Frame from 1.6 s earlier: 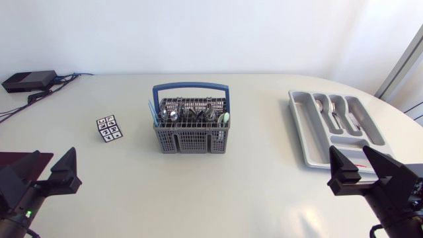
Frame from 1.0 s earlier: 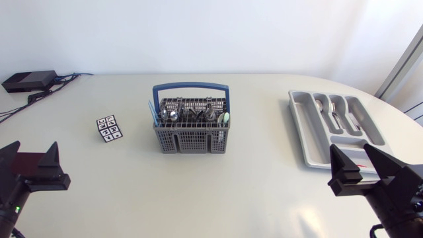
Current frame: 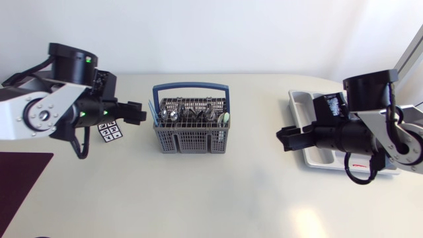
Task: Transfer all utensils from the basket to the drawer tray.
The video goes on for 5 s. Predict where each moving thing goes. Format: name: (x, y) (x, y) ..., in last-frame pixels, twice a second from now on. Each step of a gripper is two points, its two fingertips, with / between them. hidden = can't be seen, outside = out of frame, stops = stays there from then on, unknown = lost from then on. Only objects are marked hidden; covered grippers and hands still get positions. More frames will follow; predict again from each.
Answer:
light blue straw: (157, 124) (157, 124) (157, 124) (157, 124) (157, 122) (156, 103) (150, 61) (187, 106) (202, 123) (208, 127) (233, 128)
robot's left gripper: (118, 106)/(142, 110) (135, 108)/(154, 112) (139, 98)/(158, 102) (151, 103)/(166, 106) (157, 102)/(162, 103) (156, 95)/(156, 95) (121, 4)/(122, 4) (188, 73)/(188, 73) (205, 88)/(205, 88) (205, 88)/(206, 88) (163, 24)/(173, 17)
robot's right gripper: (276, 136)/(304, 131) (268, 139)/(293, 134) (266, 140)/(291, 134) (263, 142)/(288, 135) (263, 143)/(288, 136) (260, 146)/(284, 138) (255, 146)/(280, 134) (217, 132)/(241, 113) (202, 134)/(218, 120) (204, 131)/(206, 130) (214, 146)/(214, 145)

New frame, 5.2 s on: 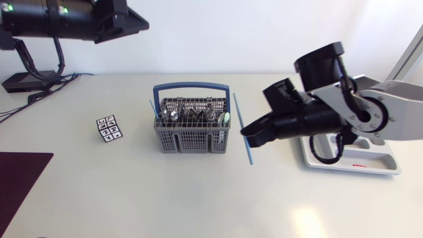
light blue straw: (243, 129) (284, 127) (317, 129) (315, 141) stops
light blue straw: (158, 122) (158, 122) (158, 122) (159, 122) (161, 122) (157, 113) (135, 54) (195, 120) (203, 125) (212, 130) (245, 129)
robot's left gripper: (140, 32)/(151, 28) (140, 77)/(150, 82) (143, 97)/(151, 105) (153, 104)/(160, 111) (159, 106)/(160, 107) (152, 94)/(153, 95) (126, 33)/(127, 33) (189, 95)/(189, 95) (203, 92)/(203, 92) (204, 93)/(205, 92) (188, 42)/(196, 37)
robot's right gripper: (243, 133)/(243, 133) (308, 119)/(308, 119) (313, 131)/(319, 132) (298, 130)/(319, 132) (286, 126)/(309, 125) (275, 131)/(298, 129) (254, 123)/(277, 116) (218, 131)/(238, 117) (205, 141)/(216, 132) (211, 134)/(212, 133) (241, 146)/(242, 146)

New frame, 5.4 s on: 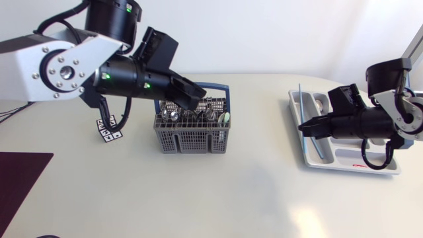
light blue straw: (302, 119) (318, 131) (314, 140) (314, 140) hidden hidden hidden hidden (314, 140) stops
metal teaspoon: (198, 123) hidden hidden hidden hidden hidden hidden (197, 89) (207, 114) (224, 121) (224, 123)
robot's left gripper: (195, 86)/(207, 93) (197, 105)/(208, 116) (197, 99)/(207, 111) (194, 106)/(203, 118) (198, 110)/(206, 120) (197, 110)/(201, 114) (199, 107)/(200, 108) (193, 76)/(194, 77) (203, 88)/(204, 89) (216, 94)/(216, 94) (214, 92)/(216, 93)
robot's right gripper: (298, 129)/(299, 129) (315, 136)/(316, 136) (306, 133)/(326, 134) (267, 138)/(288, 129) (241, 158)/(259, 141) (231, 164)/(249, 146) (229, 166)/(247, 147) (227, 165)/(245, 146) (223, 145)/(244, 125) (215, 122)/(233, 108) (220, 119)/(222, 117)

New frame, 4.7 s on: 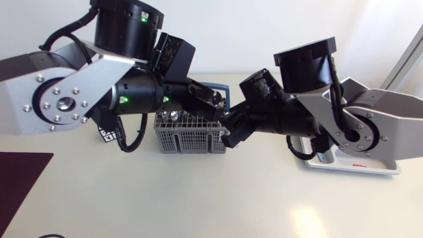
metal teaspoon: (224, 120) (225, 125) (262, 130) (318, 140) (351, 153) (359, 162) stops
robot's left gripper: (214, 93)/(214, 93) (213, 77)/(220, 80) (200, 69)/(212, 75) (192, 76)/(204, 84) (195, 86)/(207, 95) (197, 94)/(209, 104) (201, 105)/(212, 116) (218, 111)/(226, 122) (217, 112)/(224, 122) (218, 114)/(224, 122) (221, 114)/(223, 116)
robot's right gripper: (218, 121)/(230, 112) (219, 124)/(220, 123) (257, 136)/(257, 136) (313, 147)/(313, 146) (355, 157)/(356, 155) (356, 153)/(359, 141) (290, 140)/(298, 123) (262, 151)/(272, 134) (247, 151)/(258, 135) (244, 152)/(255, 136) (243, 153)/(254, 136)

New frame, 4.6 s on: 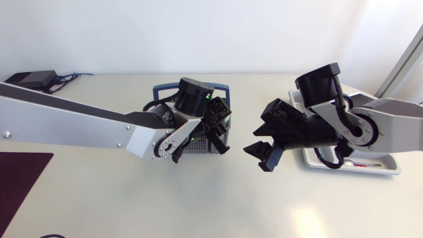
white plastic spoon: hidden hidden (221, 116) (222, 98) (231, 113) (238, 116) (243, 123) (266, 140) (318, 146) (343, 156) (358, 163)
robot's left gripper: (219, 113)/(224, 120) (222, 113)/(223, 115) (220, 104)/(221, 104) (220, 71)/(220, 71) (229, 95)/(229, 95) (232, 98)/(232, 98) (222, 91)/(232, 98) (170, 35)/(187, 41) (157, 61)/(173, 68) (161, 85)/(175, 93) (168, 93)/(180, 103)
robot's right gripper: (244, 152)/(255, 135) (243, 153)/(253, 136) (242, 154)/(253, 137) (238, 150)/(249, 133) (229, 124)/(245, 107) (227, 116)/(233, 109) (231, 115)/(231, 115) (257, 139)/(257, 138) (316, 142)/(316, 142) (351, 158)/(351, 158) (354, 156)/(363, 140)

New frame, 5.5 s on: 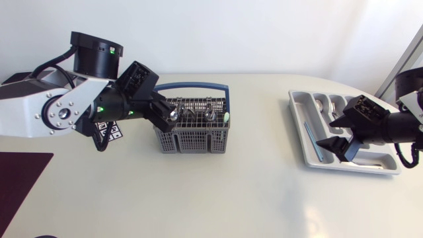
round metal spoon: (175, 125) (175, 125) (175, 125) (174, 122) (171, 109) (177, 101) (194, 106) (222, 151) (228, 172) (229, 173) (228, 179)
robot's left gripper: (165, 97)/(177, 107) (169, 108)/(178, 113) (168, 115)/(175, 117) (177, 115)/(179, 116) (177, 111)/(178, 111) (153, 59)/(153, 59) (191, 95)/(191, 95) (220, 157)/(220, 157) (226, 172)/(226, 172) (226, 174)/(226, 174) (225, 167)/(227, 179)
robot's right gripper: (315, 146)/(329, 127) (277, 150)/(292, 131) (260, 152)/(275, 133) (256, 156)/(272, 136) (253, 160)/(268, 139) (248, 160)/(263, 137) (231, 150)/(248, 122) (226, 164)/(238, 129) (229, 189)/(234, 161) (226, 182)/(226, 179) (223, 185)/(223, 185)

